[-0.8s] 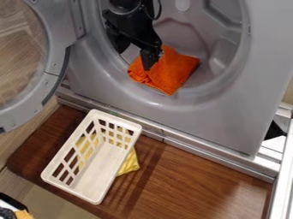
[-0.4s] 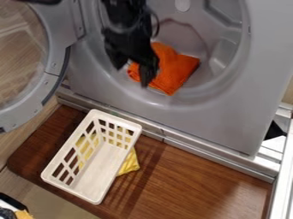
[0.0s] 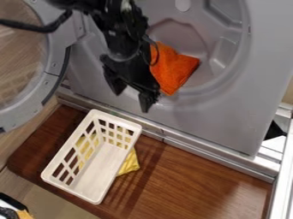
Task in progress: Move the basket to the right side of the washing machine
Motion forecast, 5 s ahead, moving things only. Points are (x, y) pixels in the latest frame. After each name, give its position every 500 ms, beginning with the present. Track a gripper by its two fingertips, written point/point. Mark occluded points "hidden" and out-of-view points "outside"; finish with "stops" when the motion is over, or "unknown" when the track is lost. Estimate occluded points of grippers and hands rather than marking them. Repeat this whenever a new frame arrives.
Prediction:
white plastic basket: (92, 156) (92, 156) (92, 156) (94, 158) (92, 156) (98, 141) (125, 141) (157, 151) (180, 172) (191, 181) (201, 186)
black robot gripper: (117, 95)/(145, 112) (121, 125)/(149, 141) (120, 150)/(149, 166) (121, 165)/(138, 175) (117, 159)/(128, 166) (121, 138)/(131, 144) (152, 140)/(162, 147) (186, 154)/(197, 160) (205, 171)/(218, 178) (208, 171)/(232, 184) (203, 167)/(239, 187)

